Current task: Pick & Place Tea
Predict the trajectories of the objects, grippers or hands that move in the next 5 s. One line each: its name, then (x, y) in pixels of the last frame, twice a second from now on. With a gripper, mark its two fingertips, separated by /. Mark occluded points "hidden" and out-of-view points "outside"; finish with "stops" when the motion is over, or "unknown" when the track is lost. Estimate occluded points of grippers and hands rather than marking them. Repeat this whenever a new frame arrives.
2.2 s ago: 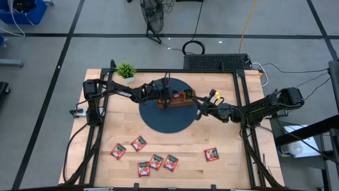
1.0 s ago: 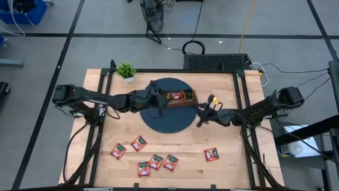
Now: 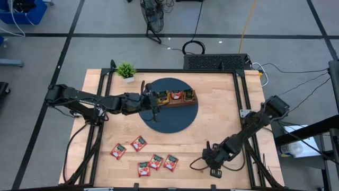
red tea packet: hidden (205, 151) (197, 150) (196, 149) (195, 148) (192, 136) (185, 121) (173, 114) (171, 101) (170, 97) (170, 96)
robot's left gripper: (168, 96)/(170, 102) (168, 96)/(170, 102) (168, 96)/(170, 102) (168, 96)/(170, 102) (168, 96)/(170, 102) (168, 96)/(170, 102) (169, 95)/(170, 102) (168, 96)/(170, 102) (163, 89)/(166, 94) (167, 90)/(169, 95) (168, 90)/(170, 96)
robot's right gripper: (212, 168)/(212, 168) (214, 149)/(214, 149) (206, 142)/(206, 142) (202, 157)/(199, 150) (200, 153)/(199, 152) (191, 145)/(191, 145) (187, 121)/(187, 121) (168, 125)/(168, 125) (169, 102)/(169, 102) (168, 100)/(168, 100) (168, 98)/(168, 98)

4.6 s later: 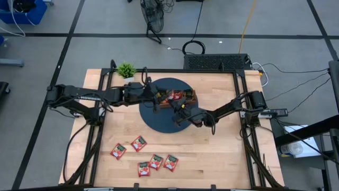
robot's left gripper: (168, 90)/(170, 96) (168, 90)/(170, 96) (169, 91)/(169, 91) (169, 86)/(169, 86) (174, 94)/(174, 94) (175, 97)/(175, 97) (176, 99)/(176, 99) (175, 99)/(175, 99) (174, 98)/(174, 98) (167, 87)/(167, 88) (164, 82)/(165, 83)
robot's right gripper: (168, 99)/(168, 99) (168, 98)/(168, 98) (168, 101)/(168, 101) (173, 105)/(173, 105) (182, 94)/(182, 93) (173, 102)/(173, 96) (178, 96)/(178, 92) (176, 100)/(175, 97) (174, 97)/(174, 97) (179, 91)/(179, 91) (177, 96)/(177, 96)

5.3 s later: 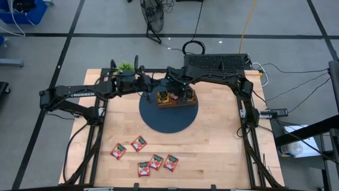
red tea packet: (175, 94) (175, 95) hidden (171, 95) (170, 95) (169, 95) (168, 95) (166, 94) (163, 89) (161, 81) (161, 81)
robot's left gripper: (162, 81)/(162, 82) (158, 78)/(159, 80) (158, 78)/(159, 80) (157, 80)/(158, 81) (164, 86)/(165, 88) (163, 84)/(164, 89) (164, 90)/(164, 95) (163, 90)/(164, 93) (164, 87)/(164, 87) (165, 80)/(165, 80) (160, 82)/(160, 83)
robot's right gripper: (177, 95)/(177, 95) (181, 97)/(181, 97) (175, 94)/(175, 94) (175, 94)/(175, 94) (171, 92)/(171, 92) (174, 93)/(174, 93) (173, 92)/(173, 92) (171, 94)/(171, 94) (176, 92)/(176, 92) (186, 92)/(186, 91) (177, 82)/(178, 79)

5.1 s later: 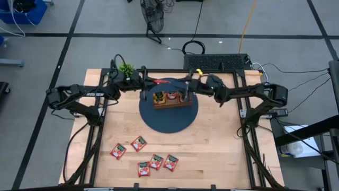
red tea packet: (162, 81) (162, 81) (162, 81) (164, 81) (166, 83) (169, 87) (172, 93) (171, 96) stops
robot's left gripper: (160, 82)/(160, 82) (161, 82)/(161, 82) (161, 82)/(161, 83) (161, 82)/(161, 82) (161, 82)/(161, 82) (161, 81)/(162, 83) (160, 77)/(161, 80) stops
robot's right gripper: (173, 84)/(174, 79) (167, 83)/(167, 79) (162, 82)/(162, 78) (162, 81)/(162, 79) (165, 80)/(165, 79) (169, 85)/(169, 85) (175, 90)/(175, 90) (174, 97)/(174, 97) (172, 95)/(172, 95) (175, 97)/(175, 97) (173, 94)/(173, 93)

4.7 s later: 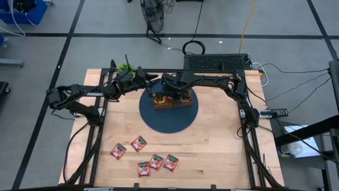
robot's left gripper: (159, 76)/(160, 79) (159, 77)/(160, 80) (159, 76)/(160, 80) (159, 76)/(160, 80) (159, 76)/(160, 80) (159, 76)/(160, 80) (159, 76)/(160, 80) (159, 77)/(160, 80) (159, 77)/(160, 80) (159, 77)/(160, 80) (163, 93)/(162, 97)
robot's right gripper: (174, 97)/(174, 97) (173, 95)/(173, 93) (171, 91)/(172, 85) (173, 98)/(173, 98) (171, 101)/(171, 101) (173, 103)/(173, 103) (172, 100)/(172, 100) (171, 96)/(171, 96) (171, 96)/(171, 96) (171, 96)/(171, 96) (178, 112)/(178, 112)

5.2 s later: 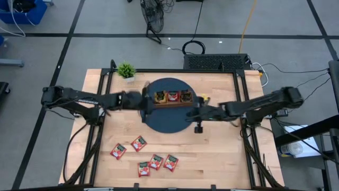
red tea packet: (118, 151) (118, 151) (123, 149) (128, 147) (133, 145) (138, 142) (139, 141) (140, 140) (140, 138) (147, 130) (161, 117)
red tea packet: (139, 143) hidden hidden hidden (140, 143) (146, 142) (146, 142) (146, 141) (147, 141) (147, 141) hidden
robot's left gripper: (161, 104)/(161, 108) (139, 131)/(141, 137) (115, 149)/(121, 155) (109, 155)/(116, 157) (129, 146)/(135, 151) (137, 147)/(141, 154) (132, 138)/(135, 145) (133, 140)/(135, 147) (134, 142)/(135, 146) (150, 131)/(150, 132) (164, 116)/(164, 116)
robot's right gripper: (185, 115)/(185, 115) (197, 122)/(197, 122) (201, 124)/(201, 124) (202, 123)/(202, 123) (201, 123)/(201, 123) (201, 124)/(201, 124) (201, 124)/(201, 124) (201, 124)/(201, 124) (201, 124)/(201, 124) (197, 119)/(197, 119) (186, 111)/(186, 110)

